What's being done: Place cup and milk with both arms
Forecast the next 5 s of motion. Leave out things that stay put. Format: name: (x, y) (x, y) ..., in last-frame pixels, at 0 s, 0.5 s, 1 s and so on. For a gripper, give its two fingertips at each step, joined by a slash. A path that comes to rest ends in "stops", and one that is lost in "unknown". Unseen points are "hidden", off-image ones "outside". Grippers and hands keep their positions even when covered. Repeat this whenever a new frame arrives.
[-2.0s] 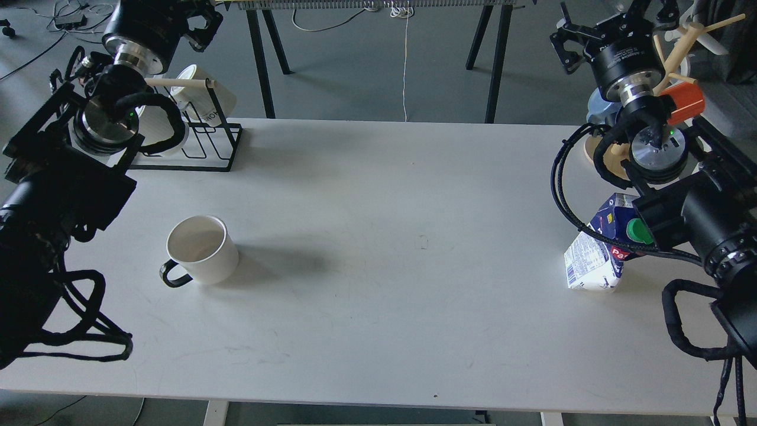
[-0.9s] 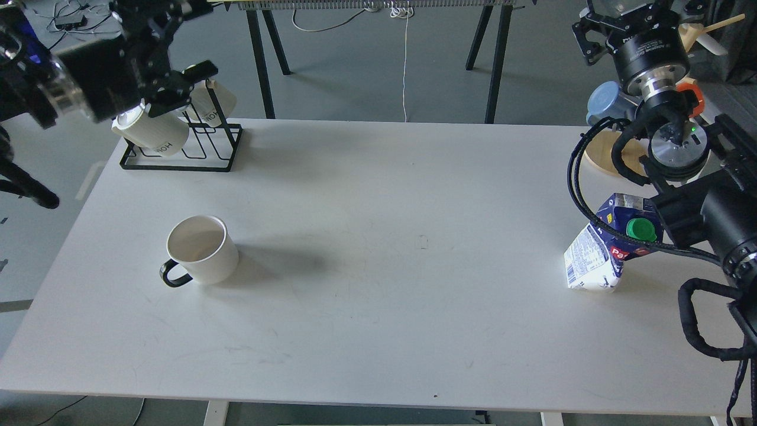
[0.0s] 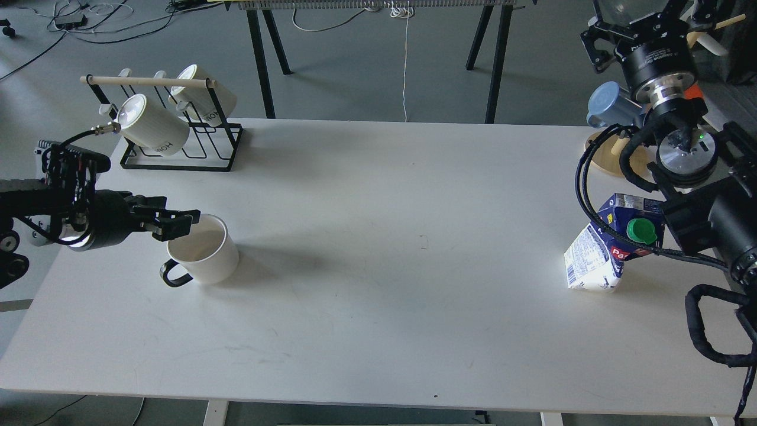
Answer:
white mug with black handle: (201, 250) (212, 256) (250, 226) (388, 239) (395, 268) stops
robot's left gripper: (192, 223)/(162, 214) (194, 246)/(188, 244) (231, 211)/(230, 211) (370, 219)/(369, 217) (388, 254)/(377, 241) (411, 200)/(381, 177) (339, 33)/(326, 77) outside/(228, 2) outside/(188, 5) outside/(185, 7) outside/(162, 2)
robot's right gripper: outside/(591, 7) outside/(593, 7) outside outside outside outside outside outside/(753, 66) outside/(728, 227) (684, 292)/(626, 308) (649, 268)/(601, 274)

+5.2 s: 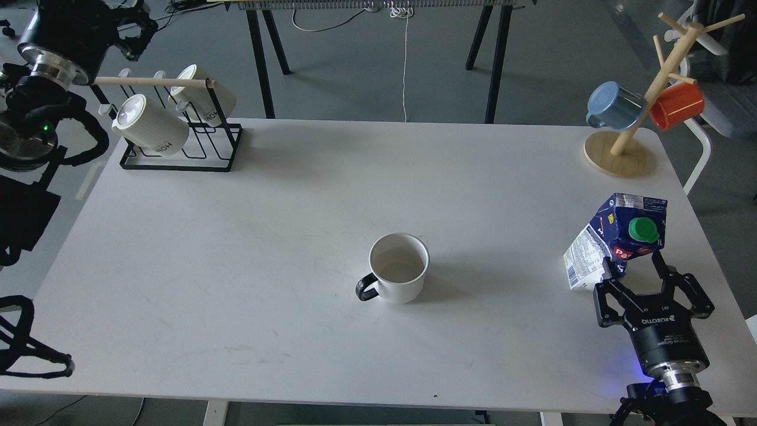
blue and white milk carton: (614, 241) (614, 239) (568, 243) (501, 247) (474, 244) (460, 247) (455, 248) stops
robot's left gripper: outside/(154, 1) outside/(161, 3) outside/(157, 1) outside/(158, 2) outside/(158, 3) outside/(159, 3) outside/(159, 4) outside/(158, 5) outside/(161, 7) outside/(172, 19) outside/(169, 14)
robot's right gripper: (647, 259)/(609, 262) (622, 251)/(615, 252) (564, 253)/(559, 254) (498, 263)/(492, 264) (473, 254)/(467, 255) (458, 261)/(448, 263) (480, 263)/(434, 274) (486, 280)/(435, 296) (582, 288)/(525, 313) (756, 132)/(674, 159) (712, 2)/(641, 42)

